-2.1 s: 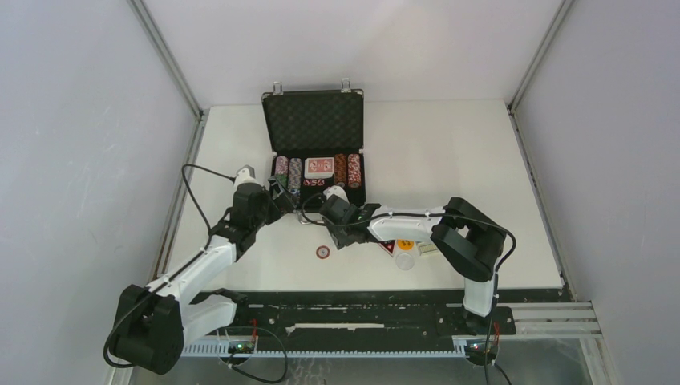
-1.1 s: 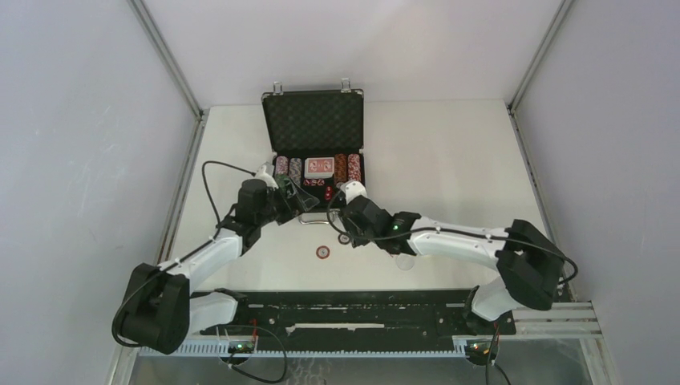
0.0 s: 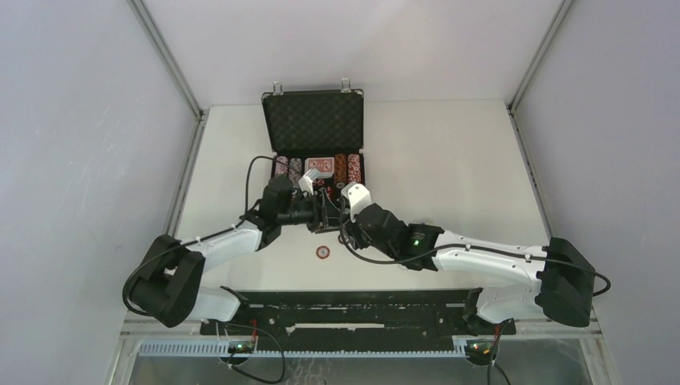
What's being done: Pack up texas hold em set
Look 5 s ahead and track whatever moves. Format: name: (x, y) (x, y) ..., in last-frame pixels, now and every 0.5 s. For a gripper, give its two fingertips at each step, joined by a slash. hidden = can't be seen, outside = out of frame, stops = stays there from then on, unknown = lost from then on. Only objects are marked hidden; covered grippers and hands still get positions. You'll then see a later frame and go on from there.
brown poker chip: hidden hidden (338, 201) (336, 183) hidden hidden hidden hidden hidden (340, 185) (340, 185)
robot's left gripper: (345, 226)/(352, 223) (351, 224)/(351, 224) (350, 218)/(350, 218) (334, 176)/(334, 176) (328, 175)/(328, 175) (340, 173)/(340, 173) (341, 181)/(341, 181) (346, 183)/(346, 183) (343, 186)/(343, 186) stops
robot's right gripper: (345, 230)/(354, 222) (347, 232)/(356, 224) (351, 230)/(363, 221) (370, 210)/(383, 203) stops

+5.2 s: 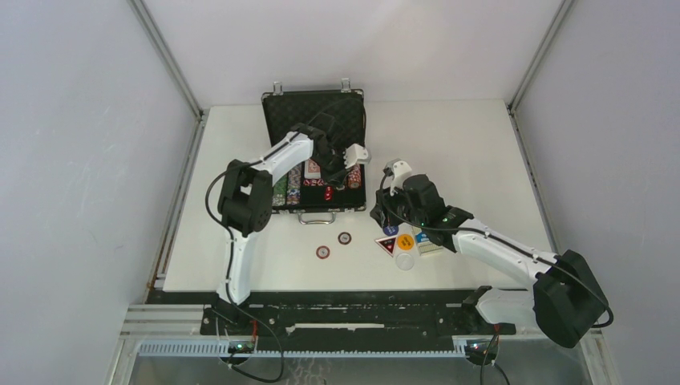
robot's left gripper: (342, 185)/(342, 186) (340, 184)/(340, 185) (341, 173)/(341, 174) (314, 131)/(318, 133) (247, 183)/(262, 174) (250, 202)/(269, 189) (253, 204)/(272, 192) (255, 206)/(274, 193) (256, 207)/(275, 195) stops
robot's right gripper: (372, 213)/(383, 207) (371, 213)/(382, 207) (369, 214)/(381, 208) (355, 226)/(367, 219) (318, 247)/(332, 233) (318, 256)/(331, 242) (319, 259)/(332, 245) (317, 258)/(330, 246) (318, 255)/(327, 247) stops

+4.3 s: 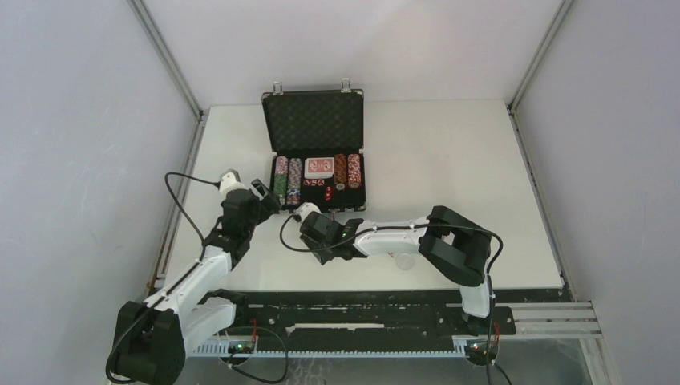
robot's right gripper: (319, 255)/(327, 247) (319, 254)/(326, 247) (318, 254)/(327, 245) (305, 262)/(318, 248) (307, 265)/(320, 251) (312, 260)/(325, 247) (319, 254)/(332, 242) (320, 254)/(329, 245) (320, 253)/(328, 246) (319, 253)/(329, 243) (300, 265)/(313, 251)

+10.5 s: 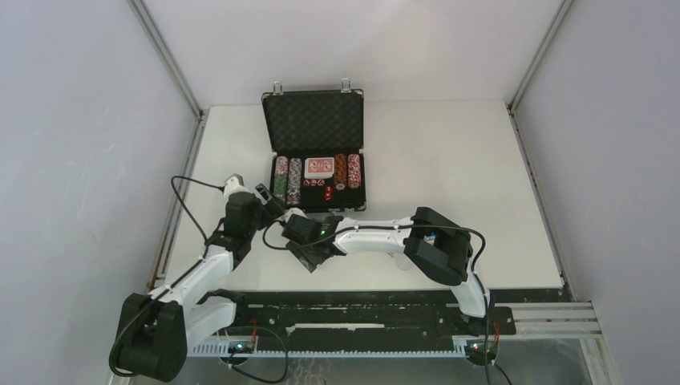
robot's left gripper: (263, 214)/(282, 201) (262, 213)/(281, 201) (262, 213)/(281, 201) (263, 214)/(282, 201) (263, 214)/(282, 201) (265, 213)/(284, 201) (290, 216)/(309, 208) (291, 220)/(311, 211) stops
robot's right gripper: (311, 263)/(324, 250) (311, 263)/(321, 252) (312, 262)/(320, 253) (314, 259)/(321, 251) (314, 258)/(325, 246) (314, 258)/(328, 245) (335, 232)/(351, 221) (334, 241)/(350, 230) (335, 243)/(350, 233) stops

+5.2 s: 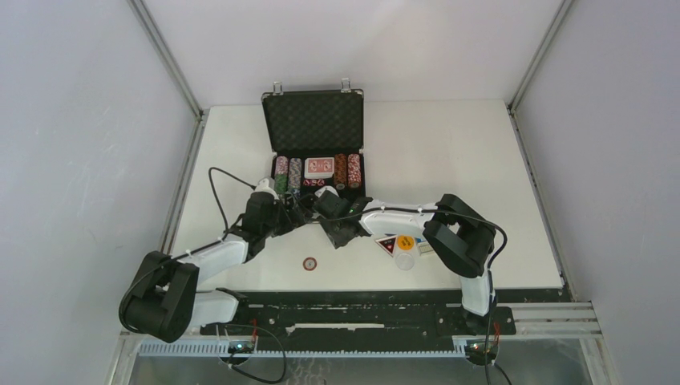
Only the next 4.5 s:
robot's left gripper: (291, 222)/(311, 213) (291, 222)/(311, 213) (288, 221)/(308, 211) (281, 215)/(298, 202) stops
robot's right gripper: (337, 241)/(346, 235) (337, 237)/(346, 231) (328, 245)/(343, 234) (317, 255)/(333, 242) (322, 252)/(333, 243) (324, 250)/(333, 243) (325, 246)/(336, 237) (326, 247)/(339, 237) (326, 248)/(336, 241) (327, 247)/(335, 241)

